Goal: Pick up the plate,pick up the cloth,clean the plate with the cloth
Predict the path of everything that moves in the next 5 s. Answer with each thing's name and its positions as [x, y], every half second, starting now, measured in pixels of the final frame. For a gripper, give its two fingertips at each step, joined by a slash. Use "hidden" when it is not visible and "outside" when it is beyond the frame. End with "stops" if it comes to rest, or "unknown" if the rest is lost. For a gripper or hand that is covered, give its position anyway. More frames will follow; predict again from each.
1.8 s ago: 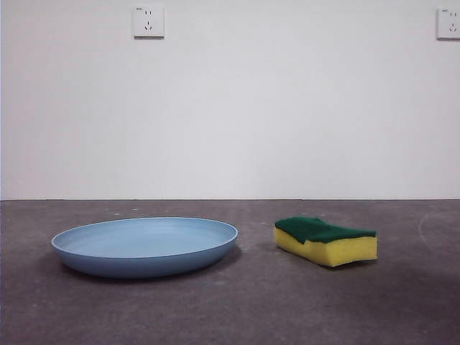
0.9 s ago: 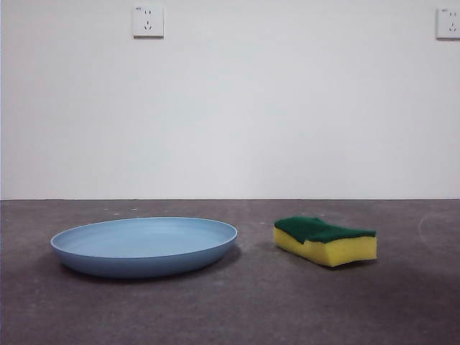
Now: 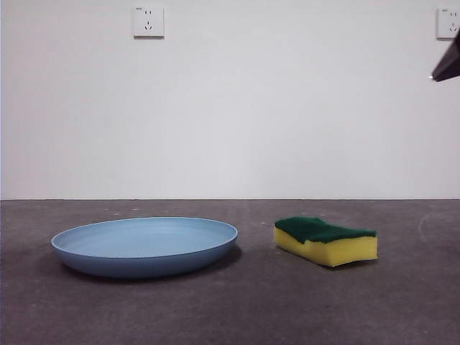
blue plate: [144, 247] [144, 247] [144, 247] [144, 247] [144, 247] [143, 248] [142, 213] [129, 151] [120, 130] [116, 131] [143, 127]
green and yellow sponge: [325, 241] [325, 241] [325, 241] [325, 241] [325, 241] [325, 241] [325, 241] [325, 241] [325, 241] [324, 241] [295, 153]
left gripper: outside [38, 69]/[19, 80] [67, 106]/[21, 129] [87, 200]/[40, 216] [101, 233]/[58, 246] [88, 243]/[74, 244] [84, 198]/[76, 196] [70, 133]/[62, 132] [62, 112]/[53, 111] [59, 112]/[50, 110] [83, 107]/[75, 105]
right gripper: [431, 77]/[436, 81] [407, 73]/[434, 91] [395, 64]/[446, 99] [395, 64]/[446, 99] [395, 64]/[446, 99] [395, 64]/[444, 99] [376, 56]/[425, 90] [328, 109]/[373, 126] [308, 214]/[349, 213] [313, 236]/[335, 233] [292, 148]/[301, 147]

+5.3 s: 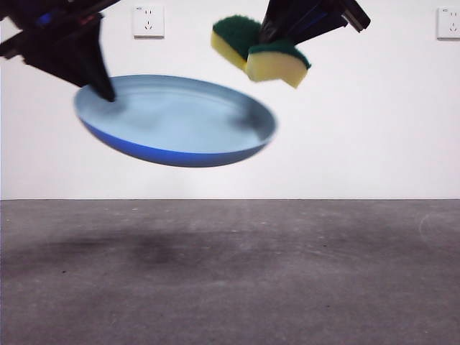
blue plate: [175, 121] [224, 116] [216, 123] [221, 117] [186, 142] [160, 198] [152, 241] [149, 246] stops
green and yellow sponge: [260, 51] [201, 99] [253, 106] [274, 132] [296, 52] hidden hidden [346, 8] [319, 76] [337, 228] [344, 239]
left gripper: [113, 100]/[105, 99] [153, 88]/[145, 87] [145, 97]/[137, 95] [153, 89]/[145, 88] [124, 108]/[116, 106] [105, 162]/[98, 159] [99, 222]/[82, 221] [119, 181]/[65, 179] [113, 69]/[56, 75] [103, 13]/[45, 31] [105, 17]/[47, 34]
right gripper: [260, 41]/[269, 42] [203, 93]/[212, 95] [252, 103]/[260, 102] [271, 131]/[279, 130] [294, 47]/[302, 46] outside outside outside [315, 71]/[328, 69] [316, 232]/[351, 222] [298, 195]/[360, 196]

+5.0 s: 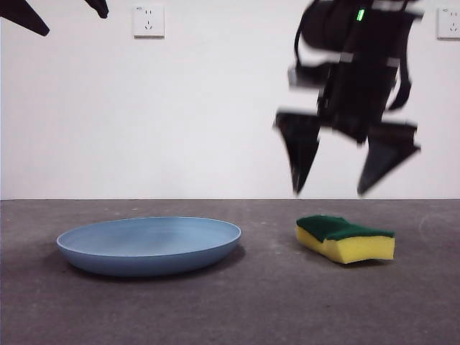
left gripper: [105, 17]/[47, 34] [74, 19]/[61, 23] [56, 34]/[53, 36] [47, 38]/[43, 41] outside outside outside outside outside outside outside
right gripper: [297, 193]/[360, 194] [340, 74]/[354, 77] [372, 50]/[376, 54] [378, 51]/[382, 55] [378, 51]/[382, 55] [379, 52]/[382, 55] [379, 52]/[382, 55] [379, 52]/[382, 55] [379, 52]/[382, 55] [380, 50]/[384, 53] [398, 29]/[402, 33]

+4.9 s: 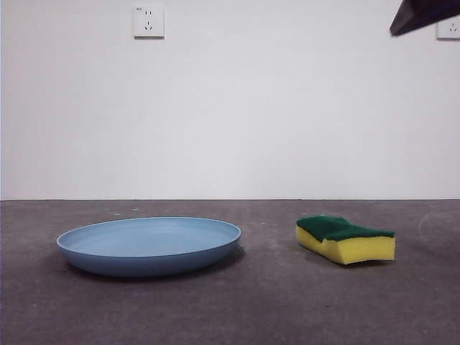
right gripper: [390, 32]/[394, 36] [443, 12]/[447, 16] outside outside outside outside outside outside outside outside outside

